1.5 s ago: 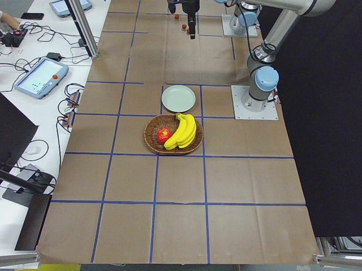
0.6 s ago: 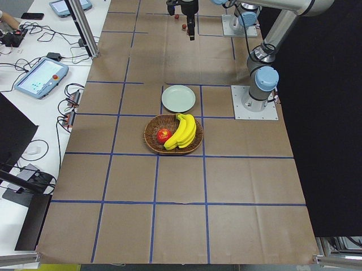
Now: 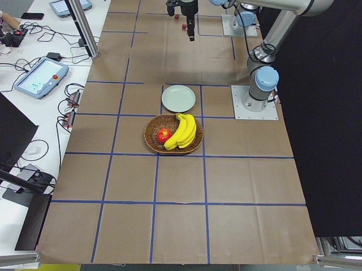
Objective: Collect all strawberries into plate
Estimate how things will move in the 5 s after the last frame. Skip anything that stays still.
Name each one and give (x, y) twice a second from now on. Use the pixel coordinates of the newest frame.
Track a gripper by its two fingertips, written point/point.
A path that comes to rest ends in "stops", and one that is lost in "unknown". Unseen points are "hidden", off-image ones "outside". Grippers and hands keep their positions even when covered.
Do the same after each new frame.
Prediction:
small red strawberry: (188, 31) (188, 31) (188, 31) (188, 31) (188, 31) (188, 31) (188, 31) (188, 31) (186, 32) (178, 39) (169, 45)
robot's right gripper: outside (189, 10)/(189, 3) (191, 25)/(192, 19) (193, 34)/(194, 27) (190, 36)/(191, 29) (189, 36)/(190, 29) (189, 35)/(190, 30) (189, 35)/(189, 32) (187, 33)/(187, 30) (178, 21)/(179, 19) (169, 34)/(169, 31)

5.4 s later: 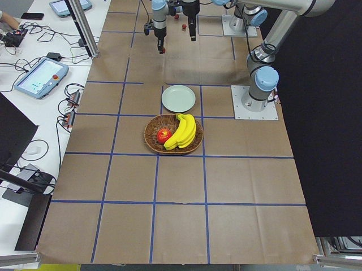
small red strawberry: (184, 27) (184, 27) (184, 27) hidden hidden hidden hidden hidden hidden hidden (177, 15)
robot's left gripper: (194, 41)/(193, 29) (194, 43)/(194, 31) (195, 44)/(194, 32) (198, 50)/(197, 39) (185, 59)/(186, 48) (171, 59)/(172, 49) (167, 58)/(169, 48) (166, 61)/(168, 52) (166, 62)/(168, 53) stops
robot's right gripper: (163, 55)/(164, 52) (163, 60)/(164, 57) (166, 60)/(166, 57) (163, 48)/(165, 40) (168, 21)/(169, 13) (179, 14)/(180, 8) (185, 27)/(186, 20) (185, 31)/(186, 25) (185, 31)/(186, 26) (184, 30)/(184, 27) (178, 19)/(178, 17)

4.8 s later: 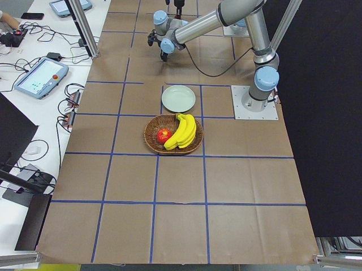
small red strawberry: hidden (162, 54) (166, 62) (170, 76) (173, 90) (176, 103) (176, 105) stops
small red strawberry: (179, 17) (174, 12) hidden hidden hidden (164, 57) hidden hidden hidden hidden hidden
robot's left gripper: (165, 61)/(166, 55) (164, 59)/(165, 55) (164, 63)/(165, 60) (174, 82)/(176, 78) (179, 100)/(181, 96) (179, 104)/(182, 97) (177, 102)/(182, 92) (173, 90)/(177, 80) (169, 72)/(170, 61) (164, 63)/(165, 54) (163, 62)/(165, 53)
robot's right gripper: (180, 24)/(181, 22) (174, 14)/(175, 11) (170, 17)/(170, 14) (164, 33)/(164, 30) (164, 54)/(164, 51) (165, 60)/(166, 58) (163, 56)/(165, 48) (162, 31)/(164, 23) (164, 12)/(164, 5) (169, 5)/outside (177, 18)/(177, 11)

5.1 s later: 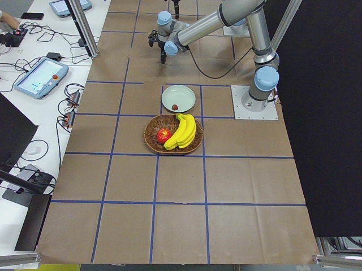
small red strawberry: hidden hidden hidden (162, 62) (168, 78) (173, 90) (178, 102) stops
small red strawberry: (176, 16) (176, 15) (175, 14) (173, 12) (166, 10) (166, 28) (167, 46) (167, 54) (166, 56) stops
robot's left gripper: (163, 63)/(164, 53) (164, 63)/(164, 56) (163, 60)/(163, 56) (160, 66)/(162, 63) (169, 83)/(171, 80) (177, 97)/(179, 94) (176, 101)/(181, 93) (174, 97)/(179, 88) (170, 89)/(175, 79) (167, 73)/(170, 63) (164, 61)/(166, 52)
robot's right gripper: (179, 19)/(178, 13) (180, 21)/(179, 16) (178, 20)/(177, 17) (174, 16)/(174, 14) (166, 13)/(166, 11) (166, 32)/(166, 30) (168, 54)/(168, 51) (168, 59)/(168, 56) (161, 51)/(163, 45) (165, 16)/(166, 9) outside

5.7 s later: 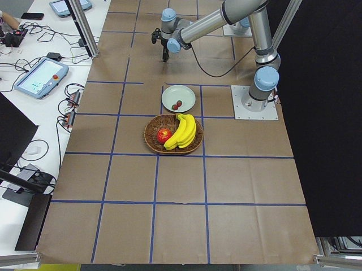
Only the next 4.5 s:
small red strawberry: (166, 57) (166, 57) (166, 56) (170, 65) (176, 77) (180, 87) (180, 94) (181, 100) stops
robot's left gripper: (165, 62)/(167, 53) (166, 62)/(167, 53) (166, 60)/(167, 55) (165, 59)/(166, 56) (172, 76)/(174, 73) (180, 91)/(182, 88) (179, 95)/(183, 87) (176, 79)/(179, 69) (177, 48)/(178, 37) (184, 33)/(184, 23)

